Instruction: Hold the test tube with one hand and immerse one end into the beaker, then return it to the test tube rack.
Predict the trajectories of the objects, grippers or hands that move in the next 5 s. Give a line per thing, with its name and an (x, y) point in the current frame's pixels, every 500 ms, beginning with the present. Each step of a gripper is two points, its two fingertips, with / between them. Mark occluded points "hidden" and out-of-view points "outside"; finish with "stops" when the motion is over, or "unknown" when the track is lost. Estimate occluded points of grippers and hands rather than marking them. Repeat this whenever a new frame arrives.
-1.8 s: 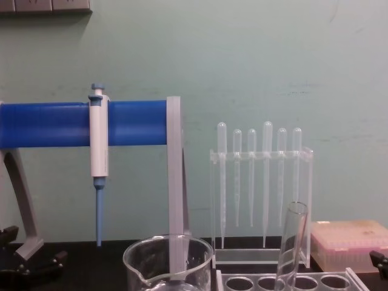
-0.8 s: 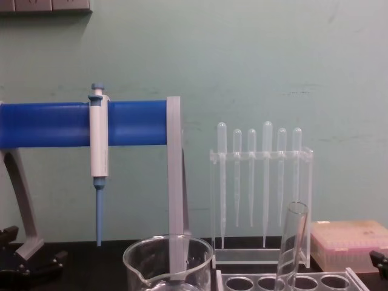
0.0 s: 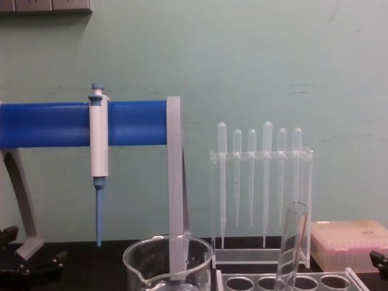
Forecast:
robot's right gripper: (377, 259)/outside (377, 259)/outside (377, 259)/outside (377, 259)/outside (384, 252)/outside outside outside (291, 283)/(329, 232) (264, 265)/(304, 218) (264, 248)/(295, 214) (275, 242)/(286, 230)

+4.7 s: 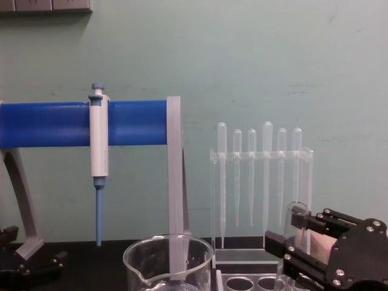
glass test tube: (286, 273) (289, 268) (292, 245) (291, 223) (294, 194) (290, 174) (286, 168) stops
robot's right gripper: (269, 242)/(292, 217) (275, 240)/(286, 229) (279, 208)/(290, 199) (275, 178)/(285, 170) (285, 139)/(295, 135) (272, 122)/(281, 118) stops

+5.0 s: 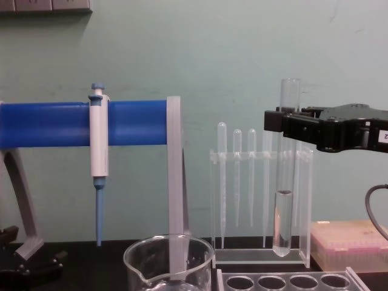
glass test tube: (286, 167) (259, 156) (204, 143) (178, 162) (167, 202) (166, 228) (166, 238) stops
robot's right gripper: (271, 122)/(279, 118) (242, 112)/(251, 108) (186, 99)/(195, 96) (160, 118)/(170, 114) (149, 158)/(158, 153) (147, 187)/(157, 181) (148, 198)/(158, 191) stops

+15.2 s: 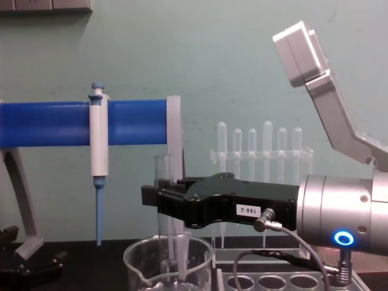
glass test tube: (167, 236) (167, 236) (167, 236) (167, 231) (169, 197) (194, 132) (261, 134) (295, 190) (287, 205) (282, 213) (277, 223)
robot's right gripper: (148, 195)/(158, 189) (148, 195)/(158, 189) (148, 195)/(158, 189) (148, 196)/(158, 189) (147, 152)/(157, 147) (178, 72)/(188, 71) (250, 84)/(259, 81) (277, 144)/(285, 140) (267, 156)/(275, 150) (264, 163)/(272, 158) (260, 178)/(268, 172)

